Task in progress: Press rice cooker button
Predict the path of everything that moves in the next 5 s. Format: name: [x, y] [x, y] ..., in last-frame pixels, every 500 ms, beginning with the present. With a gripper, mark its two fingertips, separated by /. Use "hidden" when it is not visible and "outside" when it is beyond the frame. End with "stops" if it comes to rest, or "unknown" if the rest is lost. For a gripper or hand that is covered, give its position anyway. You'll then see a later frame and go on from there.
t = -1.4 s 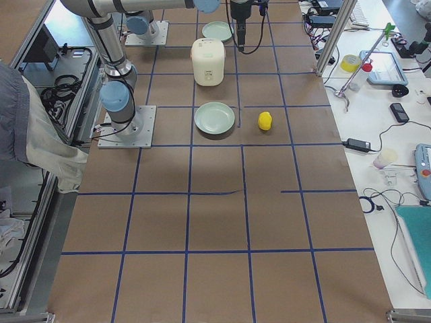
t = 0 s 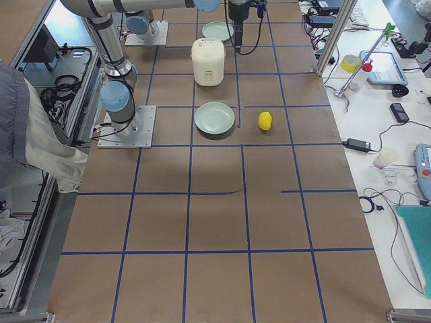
cream rice cooker lid: [208, 48] [208, 48] [208, 48] [208, 48] [208, 48] [208, 48] [208, 48] [208, 48] [208, 48] [208, 44] [208, 31]
black robot gripper: [238, 52]/[238, 51] [237, 50]/[237, 49] [237, 48]/[237, 47] [236, 46]/[236, 45] [232, 45]/[232, 44] [226, 46]/[226, 45] [219, 50]/[219, 49] [216, 53]/[216, 51] [212, 55]/[212, 54] [213, 56]/[213, 54] [227, 53]/[227, 51]

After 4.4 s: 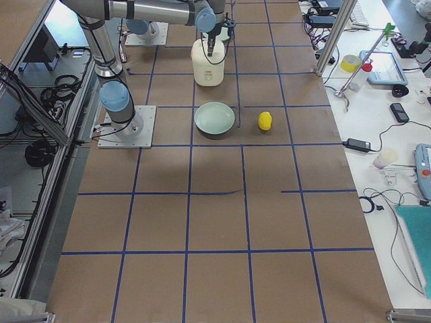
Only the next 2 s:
cream rice cooker lid: [208, 48] [208, 35] [208, 26] stops
black robot gripper: [209, 57]/[209, 55] [223, 54]/[223, 52] [234, 52]/[234, 51] [239, 54]/[239, 53] [244, 56]/[244, 55]

